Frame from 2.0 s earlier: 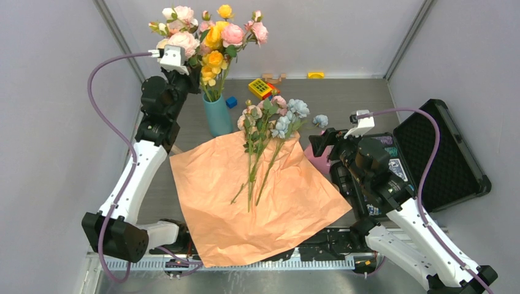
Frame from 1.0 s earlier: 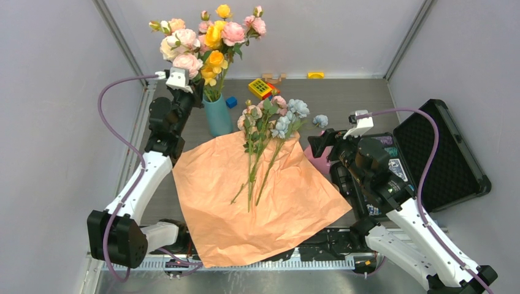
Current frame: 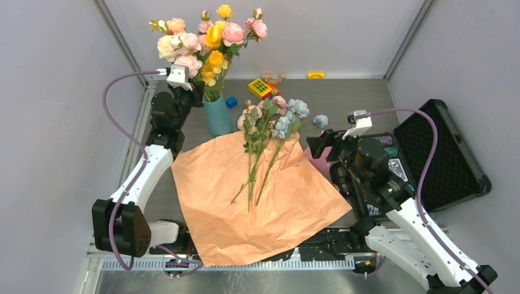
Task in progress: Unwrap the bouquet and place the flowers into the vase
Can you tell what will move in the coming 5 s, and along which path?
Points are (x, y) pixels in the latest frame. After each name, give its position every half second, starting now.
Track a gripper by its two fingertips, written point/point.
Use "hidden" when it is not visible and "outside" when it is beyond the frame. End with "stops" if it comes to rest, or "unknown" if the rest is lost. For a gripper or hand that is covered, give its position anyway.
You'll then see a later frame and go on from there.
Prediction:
robot's left gripper: (202, 81)/(203, 81) (203, 84)/(204, 84) (205, 87)/(206, 87) (199, 96)/(214, 98) (184, 109)/(206, 106) (190, 132)/(213, 133) (189, 138)/(212, 140) stops
robot's right gripper: (308, 138)/(329, 135) (308, 139)/(329, 136) (306, 140)/(326, 137) (305, 141)/(325, 139) (305, 145)/(324, 142) (288, 152)/(302, 153) (272, 160)/(282, 161) (272, 156)/(281, 158) (272, 152)/(279, 153) stops

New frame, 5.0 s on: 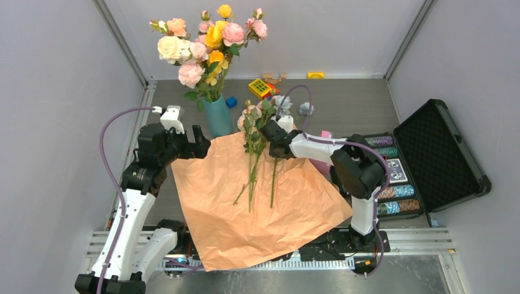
blue flower stem: (284, 138) (284, 128) (283, 118) (283, 108) (262, 117) (260, 118) (261, 119) (261, 109) (259, 77) (256, 53) (250, 48)
robot's left gripper: (186, 140)/(210, 142) (188, 140)/(211, 142) (202, 142)/(221, 146) (233, 146)/(248, 151) (261, 140)/(272, 145) (263, 138)/(273, 141) (272, 141)/(276, 142) (273, 137)/(274, 137) (252, 100)/(252, 100) (248, 88)/(249, 89) (238, 71)/(239, 72)
robot's right gripper: (276, 152)/(279, 153) (280, 149)/(282, 149) (283, 143)/(285, 143) (279, 134)/(281, 133) (263, 149)/(265, 148) (262, 151)/(264, 149) (265, 149)/(267, 148) (266, 151)/(277, 144) (281, 158)/(299, 149) (291, 157)/(310, 149) (286, 157)/(305, 150)

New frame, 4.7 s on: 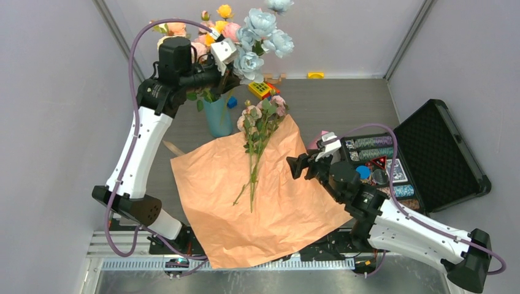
blue flower stem: (254, 50) (246, 45) (239, 38) (237, 40) (235, 44) (233, 47) (232, 48) (233, 51) stops
robot's left gripper: (243, 79)/(243, 80) (235, 62)/(236, 63) (230, 51)/(231, 52) (231, 58)/(231, 59) (229, 66)/(230, 67) (228, 72)/(228, 72) (226, 75)/(227, 75) (224, 74)/(229, 78) (222, 73)/(232, 82) (221, 71)/(233, 83) (215, 70)/(230, 86)

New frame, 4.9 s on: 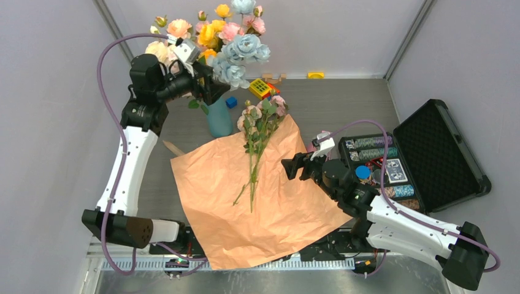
peach rose stem: (249, 145) (249, 145) (249, 145) (249, 145) (249, 145) (249, 145) (248, 145) (248, 143) (256, 135) (263, 127) (272, 123)
robot's left gripper: (216, 70)/(231, 85) (205, 80)/(225, 97) (208, 138)/(226, 145) (196, 146)/(216, 148) (191, 147)/(212, 148) (190, 147)/(212, 149) (190, 148)/(211, 149) (189, 148)/(211, 149) (190, 148)/(212, 149) (211, 150)/(227, 149) (249, 154)/(262, 155)
robot's right gripper: (283, 160)/(300, 154) (283, 161)/(300, 156) (276, 158)/(292, 157) (261, 172)/(271, 172) (246, 163)/(253, 163) (248, 166)/(253, 166) (248, 165)/(252, 165) (249, 163)/(249, 163) (248, 154)/(248, 154) (261, 153)/(261, 153) (277, 153)/(277, 153)

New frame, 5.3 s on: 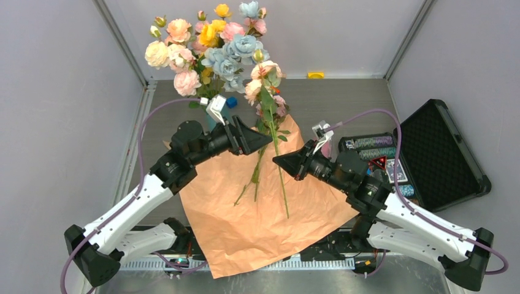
peach rose stem: (269, 118) (256, 115) (252, 115) (246, 104) (231, 83) (215, 61) (202, 44) (199, 39) stops
robot's left gripper: (260, 137)/(272, 138) (264, 127)/(269, 128) (266, 129)/(266, 129) (260, 124)/(261, 125) (252, 113)/(252, 114) (233, 80)/(234, 81) (213, 52)/(214, 53) (211, 48)/(212, 48) (210, 46)/(211, 47) (206, 43)/(207, 44) (210, 51)/(211, 52)
robot's right gripper: (274, 158)/(275, 158) (264, 156)/(264, 156) (262, 157)/(262, 156) (265, 151)/(275, 143) (275, 145)/(292, 139) (294, 136)/(312, 136) (301, 138)/(318, 138) (302, 141)/(317, 141) stops

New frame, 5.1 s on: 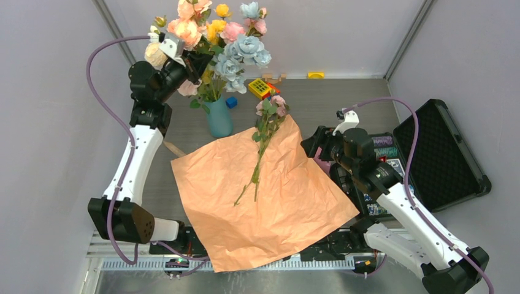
peach rose stem: (196, 40) (198, 45) (200, 50) (201, 55) (202, 61) (204, 68) (207, 72) stops
robot's left gripper: (210, 53)/(211, 53) (212, 60)/(213, 60) (213, 65)/(214, 65) (213, 71)/(214, 71) (214, 77)/(215, 78) (214, 83)/(218, 85) (210, 87)/(223, 92) (203, 92)/(220, 98) (194, 121)/(213, 123) (194, 137)/(212, 139) (191, 138)/(209, 140)
robot's right gripper: (303, 142)/(319, 143) (303, 144)/(319, 144) (304, 145)/(320, 145) (304, 146)/(320, 146) (304, 148)/(319, 148) (304, 148)/(320, 148) (304, 148)/(320, 149) (304, 148)/(320, 149) (301, 147)/(315, 148) (274, 160)/(285, 160) (256, 161)/(266, 161)

